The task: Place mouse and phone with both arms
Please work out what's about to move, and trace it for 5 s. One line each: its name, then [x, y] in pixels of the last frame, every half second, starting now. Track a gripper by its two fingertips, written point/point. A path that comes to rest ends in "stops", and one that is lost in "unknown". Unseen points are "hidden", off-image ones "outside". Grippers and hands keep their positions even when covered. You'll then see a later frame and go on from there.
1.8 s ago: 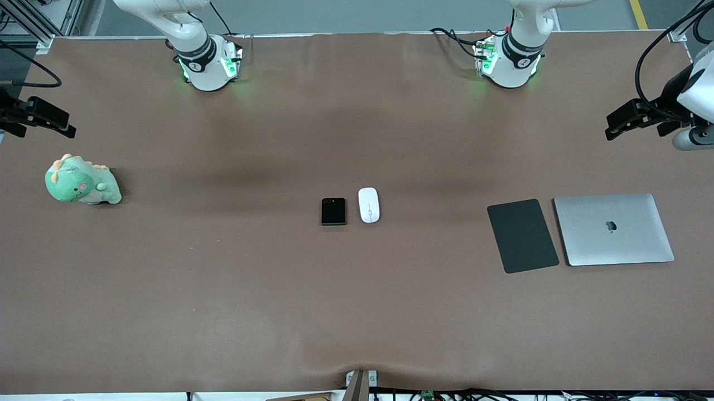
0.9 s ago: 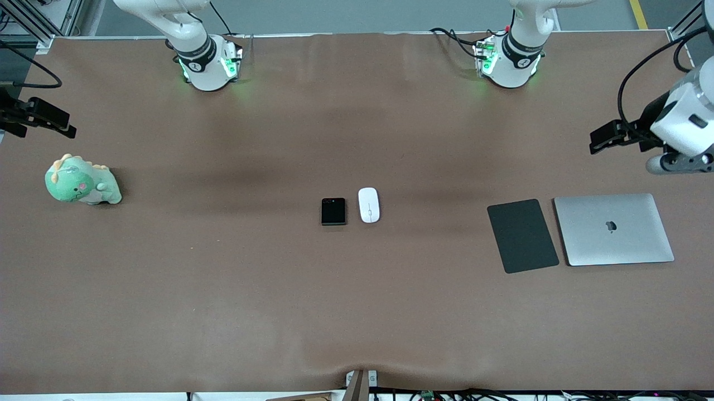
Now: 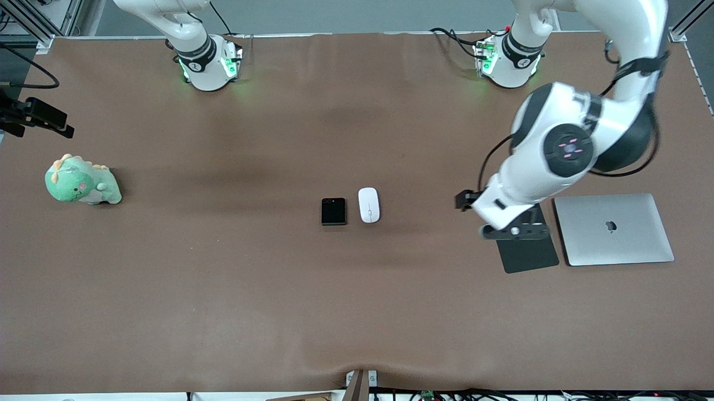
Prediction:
white computer mouse: [369, 205] [369, 205] hidden hidden hidden hidden hidden hidden [524, 241] stops
robot's left gripper: [463, 208]/[500, 208] [394, 216]/[426, 212] [362, 211]/[391, 206] [354, 210]/[381, 204] [356, 208]/[378, 203] [358, 210]/[376, 207] [396, 231]/[415, 226] [472, 240]/[492, 237] [514, 243]/[533, 241] stops
robot's right gripper: [26, 133]/[71, 134] [25, 133]/[71, 134] [25, 133]/[71, 134] [25, 133]/[71, 134] [31, 139]/[76, 139] [45, 148]/[88, 148] [70, 155]/[112, 153] [105, 176]/[145, 170] [148, 196]/[185, 190] [198, 208]/[233, 201] [235, 215]/[268, 207]

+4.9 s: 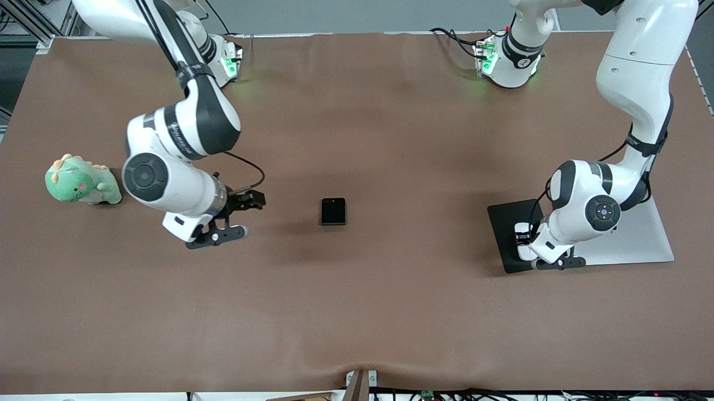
small black phone: [334, 211] [334, 211] [334, 211] [334, 211] hidden hidden hidden [300, 208] [270, 204] [236, 200] [206, 199]
robot's left gripper: [515, 243]/[534, 242] [513, 242]/[535, 241] [523, 250]/[554, 248] [576, 230]/[616, 226] [599, 191]/[645, 187] [601, 161]/[649, 157] [591, 153]/[639, 150] [594, 148]/[641, 145] [600, 138]/[648, 134] stops
robot's right gripper: [227, 214]/[260, 205] [267, 219]/[299, 212] [294, 220]/[324, 215] [309, 216]/[337, 214] [318, 215]/[346, 213] [324, 212]/[350, 210] [325, 212]/[348, 210] [296, 208]/[321, 211] [259, 201]/[285, 205] [222, 198]/[248, 202] [193, 198]/[218, 200]

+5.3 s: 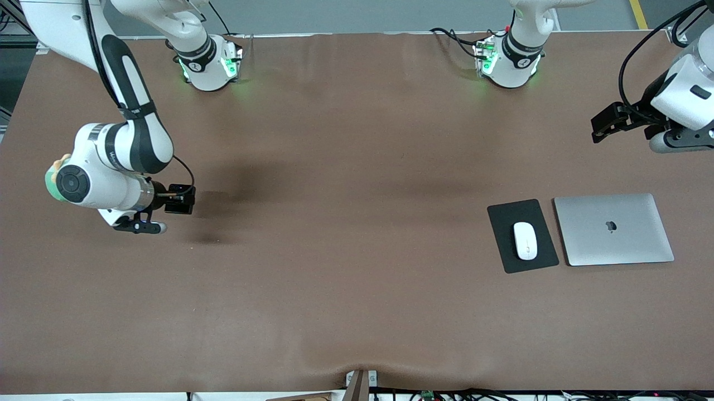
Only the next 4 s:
small black phone: [180, 199] [165, 198] stops
robot's right gripper: [169, 199]/[192, 200] [151, 197]/[174, 199] [153, 195]/[175, 196] [153, 193]/[175, 195] [147, 193]/[174, 194] [123, 201]/[153, 201] [84, 210]/[118, 210] [46, 202]/[86, 201] [15, 165]/[58, 164]

